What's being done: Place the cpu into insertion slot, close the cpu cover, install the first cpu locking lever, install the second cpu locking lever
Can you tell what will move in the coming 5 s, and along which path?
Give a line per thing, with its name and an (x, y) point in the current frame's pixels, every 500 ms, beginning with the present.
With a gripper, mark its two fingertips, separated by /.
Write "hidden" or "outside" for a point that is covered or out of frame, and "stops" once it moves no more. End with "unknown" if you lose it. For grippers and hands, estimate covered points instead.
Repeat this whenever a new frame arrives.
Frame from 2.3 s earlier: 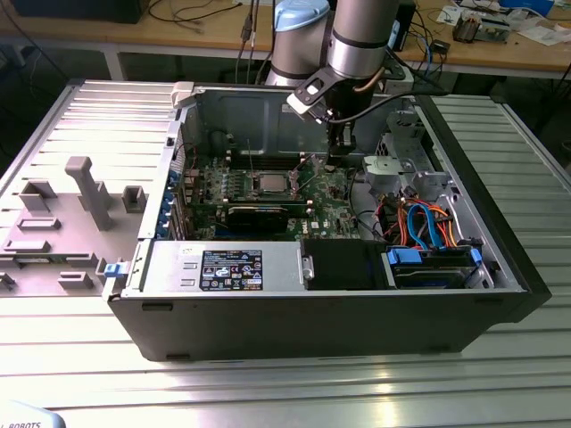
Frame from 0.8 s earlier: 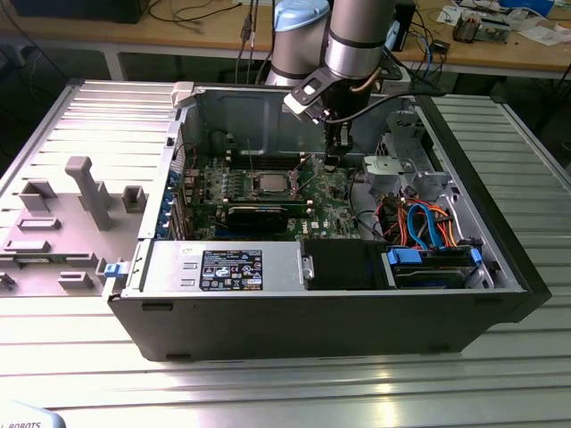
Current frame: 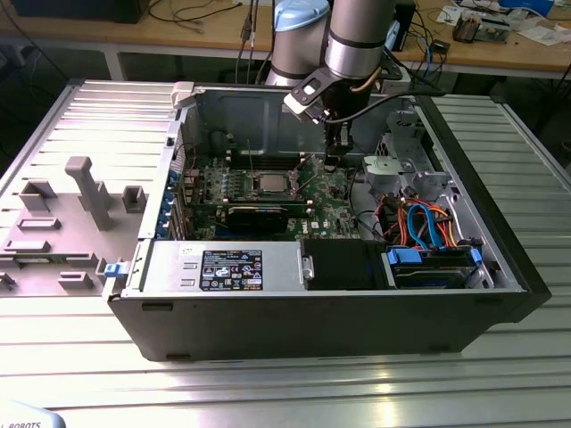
gripper: (330, 163)/(330, 163) (329, 163)/(329, 163) (326, 163)/(326, 163) (322, 163)/(322, 163) (322, 163)/(321, 163) (321, 163)/(321, 163) (320, 163)/(320, 163) (319, 163)/(319, 163) stops

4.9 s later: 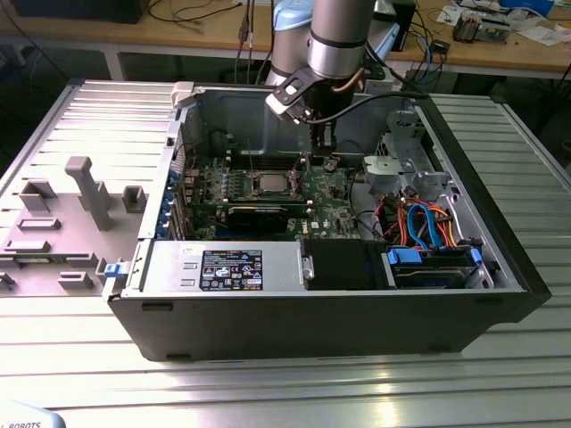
metal CPU socket cover: (300, 170) (299, 170) (299, 170) (298, 170) (297, 170) (296, 170) (295, 170) (295, 169) (294, 169) (279, 179) (273, 183)
gripper: (316, 163)/(316, 163) (315, 163)/(315, 163) (313, 163)/(313, 163) (312, 163)/(312, 163) (311, 163)/(311, 163) (309, 163)/(309, 163) (308, 163)/(308, 163) (307, 163)/(307, 163) stops

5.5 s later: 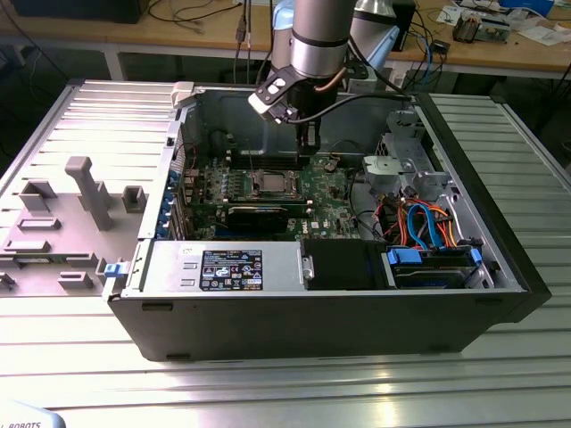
gripper: (302, 163)/(302, 163) (301, 163)/(301, 163) (301, 163)/(301, 163) (301, 163)/(301, 163) (300, 163)/(300, 163) (297, 163)/(297, 163) (293, 164)/(293, 163) (290, 164)/(290, 163) stops

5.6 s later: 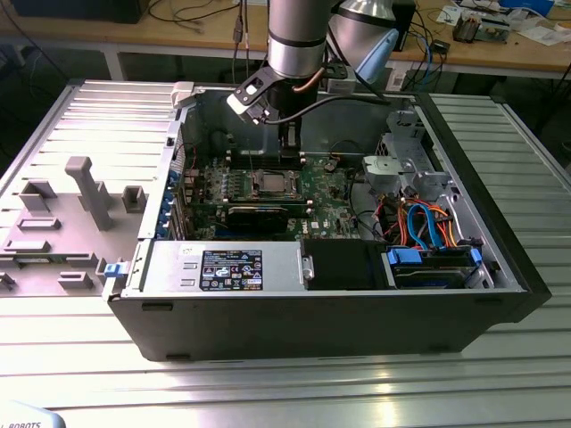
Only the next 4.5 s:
gripper: (285, 164)/(285, 163) (284, 164)/(284, 163) (283, 164)/(283, 163) (281, 164)/(281, 164) (279, 164)/(279, 164) (278, 166)/(278, 165) (275, 167)/(275, 167) (272, 168)/(272, 168) stops

